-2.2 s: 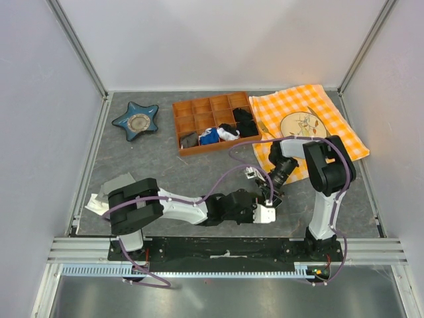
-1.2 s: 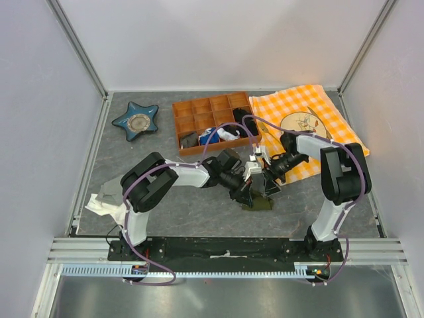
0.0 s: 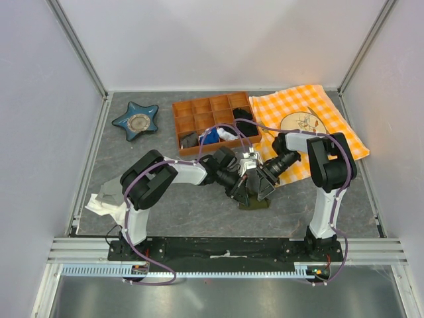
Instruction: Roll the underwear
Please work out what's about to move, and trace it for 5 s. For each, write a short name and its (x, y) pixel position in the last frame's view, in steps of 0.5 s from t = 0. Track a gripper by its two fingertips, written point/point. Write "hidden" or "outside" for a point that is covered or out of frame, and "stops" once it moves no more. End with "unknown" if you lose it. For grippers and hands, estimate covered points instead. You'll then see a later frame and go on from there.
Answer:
olive green underwear: (254, 201) (251, 204) (248, 205) (245, 205) (246, 203) (247, 201) (247, 187) (242, 149) (233, 129) (224, 113) (224, 114)
robot's left gripper: (249, 205)/(249, 205) (246, 206)/(247, 206) (240, 206)/(245, 210) (235, 199)/(241, 204) (227, 193)/(235, 197) (221, 189)/(230, 194) (209, 177)/(218, 181) (186, 167)/(197, 170) (184, 169)/(195, 171) stops
robot's right gripper: (258, 200)/(259, 196) (255, 200)/(256, 199) (251, 203)/(251, 202) (251, 204)/(251, 203) (253, 203)/(253, 202) (254, 201)/(254, 200) (255, 190)/(255, 189) (249, 147)/(250, 146) (236, 111)/(237, 111) (230, 117)/(231, 116) (229, 121)/(230, 120)

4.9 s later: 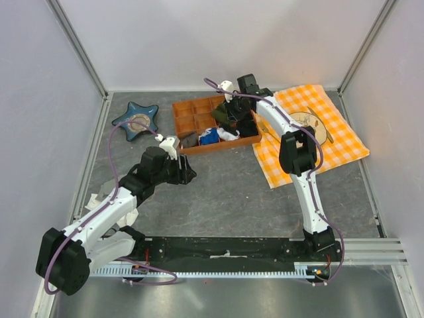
robot's right gripper: (229, 119)/(230, 118) (228, 122)/(230, 120) (227, 120)/(232, 113) (220, 117)/(231, 106) (215, 116)/(227, 106) (216, 118)/(223, 111) (220, 115)/(221, 114) (221, 116)/(222, 115) (221, 118)/(221, 117) (219, 121)/(222, 115) (224, 121)/(228, 114)

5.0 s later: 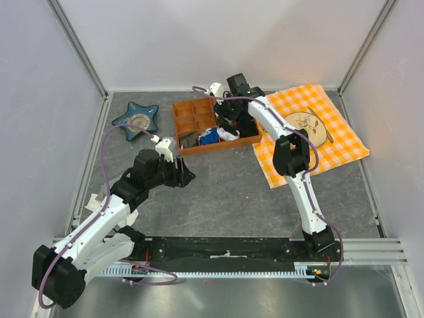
olive green underwear: (224, 117) (224, 116) (223, 115) (223, 115) (223, 115) (223, 115) (222, 126) (219, 146) stops
orange compartment tray: (216, 123) (216, 123) (216, 123) (216, 123) (216, 123) (216, 123) (214, 134) (211, 155) stops
robot's left gripper: (183, 173)/(194, 175) (182, 175)/(193, 177) (182, 174)/(193, 176) (183, 173)/(194, 175) (182, 173)/(193, 174) (178, 171)/(190, 173) (174, 171)/(186, 173) (168, 169)/(181, 171) (165, 170)/(178, 172) stops
robot's right gripper: (224, 121)/(228, 114) (225, 126)/(230, 118) (226, 113)/(235, 101) (223, 115)/(231, 105) (234, 139)/(235, 127) (227, 148)/(226, 139) (226, 152)/(226, 151) (225, 187)/(223, 178) (224, 155)/(226, 135) (218, 152)/(223, 135) (216, 158)/(218, 147)

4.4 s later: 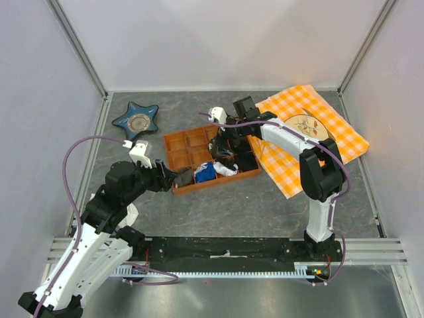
robot's right gripper: (218, 152)/(223, 135) (216, 159)/(219, 147) (215, 153)/(217, 147) (216, 147)/(216, 147) (217, 144)/(217, 144) (218, 150)/(218, 150) (217, 151)/(217, 151) (216, 151)/(219, 145) (220, 146)/(222, 140) (222, 188)/(220, 180) (221, 181)/(221, 179)

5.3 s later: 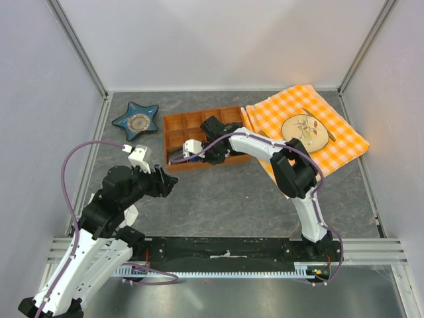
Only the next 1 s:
olive green underwear: (214, 132) (213, 115) (213, 115)
orange compartment tray: (206, 138) (205, 121) (205, 121)
robot's left gripper: (164, 175)/(177, 178) (165, 175)/(178, 178) (163, 163)/(181, 166)
robot's right gripper: (213, 162)/(213, 161) (212, 144)/(215, 129) (253, 102)/(274, 88)

